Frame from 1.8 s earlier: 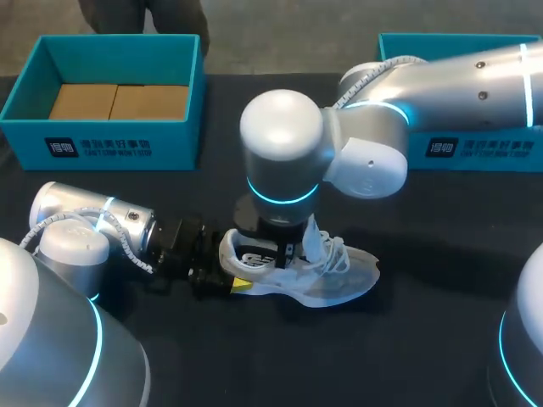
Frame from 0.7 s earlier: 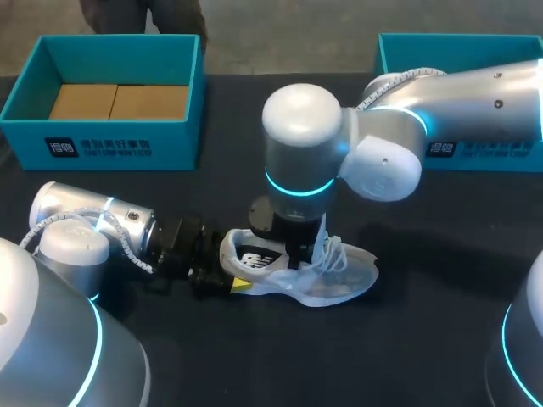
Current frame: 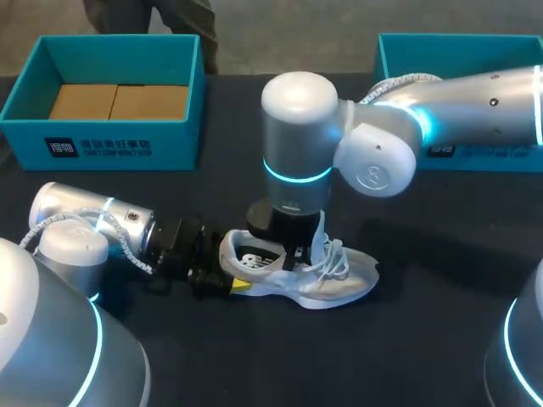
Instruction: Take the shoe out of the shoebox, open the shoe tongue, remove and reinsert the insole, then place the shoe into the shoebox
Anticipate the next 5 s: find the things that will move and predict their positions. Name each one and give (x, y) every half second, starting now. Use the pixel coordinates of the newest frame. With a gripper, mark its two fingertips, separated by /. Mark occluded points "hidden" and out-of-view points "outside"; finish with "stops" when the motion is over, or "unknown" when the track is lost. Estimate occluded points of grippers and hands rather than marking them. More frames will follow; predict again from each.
black insole: (298, 273) (296, 272) (297, 268) (297, 266) (296, 265) (295, 263) stops
robot's right gripper: (297, 273)/(297, 271) (291, 271)/(291, 269) (295, 262)/(295, 260) (300, 258)/(300, 257) (301, 258)/(303, 252) (283, 263)/(288, 223) (282, 244)/(286, 215) (269, 241)/(272, 219) (256, 245)/(259, 228) (254, 242)/(255, 236) (259, 241)/(261, 229)

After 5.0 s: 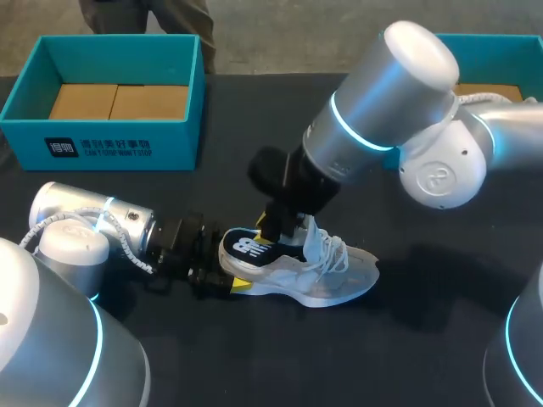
black insole: (292, 263) (292, 263) (292, 263) (292, 263) (290, 261) (288, 260) (275, 243) (264, 199) (267, 164) (274, 148) (275, 122)
robot's right gripper: (259, 241)/(261, 229) (257, 235)/(259, 221) (258, 244)/(261, 229) (260, 250)/(261, 237) (259, 256)/(260, 245) (258, 252)/(258, 250) (247, 229)/(247, 227) (241, 180)/(241, 178) (243, 136)/(244, 135) (251, 115)/(251, 114) (252, 93)/(253, 91)

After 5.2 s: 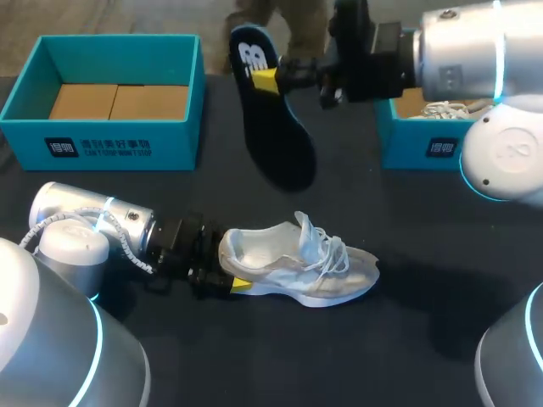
black insole: (274, 109) (284, 90) (305, 87) (311, 65) (320, 54) (332, 46) (341, 44) (340, 63) (340, 82) (338, 97) (335, 107)
robot's right gripper: (254, 77)/(254, 75) (272, 50)/(272, 49) (299, 43)/(300, 42) (299, 16)/(300, 15) outside outside outside outside outside (312, 10)/(312, 10) (304, 34)/(305, 33)

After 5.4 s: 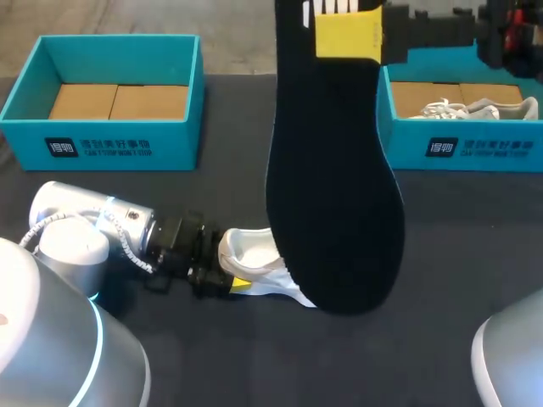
beige and white sneaker: (299, 267) (289, 263) (280, 259) (277, 255) (273, 250) (276, 248) (281, 243) (278, 233) (282, 235) (286, 235) (288, 233)
robot's left gripper: (258, 250)/(252, 282) (247, 244)/(240, 278) (233, 241)/(226, 276) (234, 241)/(228, 276) (227, 237)/(222, 273) (228, 237)/(225, 271) (234, 235)/(232, 269) (227, 229)/(229, 262) (235, 227)/(236, 260) (240, 225)/(240, 257) (242, 221)/(242, 254)

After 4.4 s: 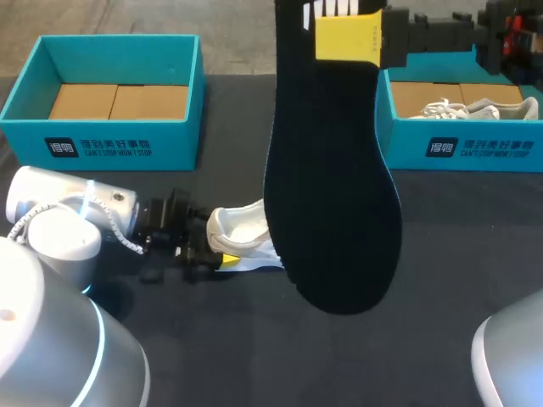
robot's left gripper: (238, 226)/(238, 258) (243, 220)/(244, 253) (230, 220)/(230, 254) (211, 219)/(213, 253) (199, 217)/(201, 252) (189, 211)/(189, 247) (194, 188)/(191, 223) (201, 179)/(197, 211) (226, 173)/(223, 208) (241, 179)/(238, 212) (253, 187)/(251, 219)

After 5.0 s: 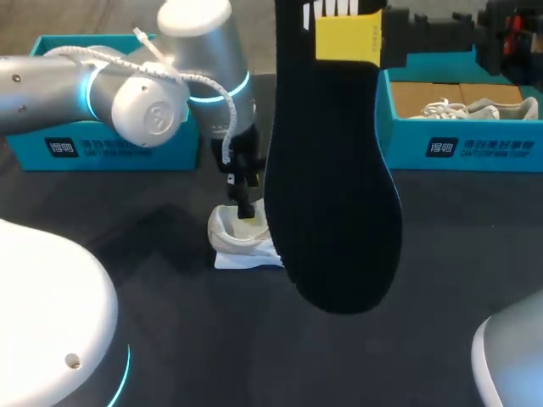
beige and white sneaker: (287, 234) (287, 234) (287, 234) (287, 233) (284, 235) (272, 239) (256, 245) (253, 252) (266, 257) (272, 276) (272, 297)
robot's left gripper: (253, 187)/(251, 219) (261, 196)/(260, 228) (261, 208)/(261, 226) (262, 220)/(262, 221) (264, 215)/(263, 217) (261, 210)/(260, 211) (253, 213)/(251, 214) (257, 221)/(255, 221) (274, 228)/(272, 227) (284, 248)/(282, 248) (286, 272)/(284, 272)

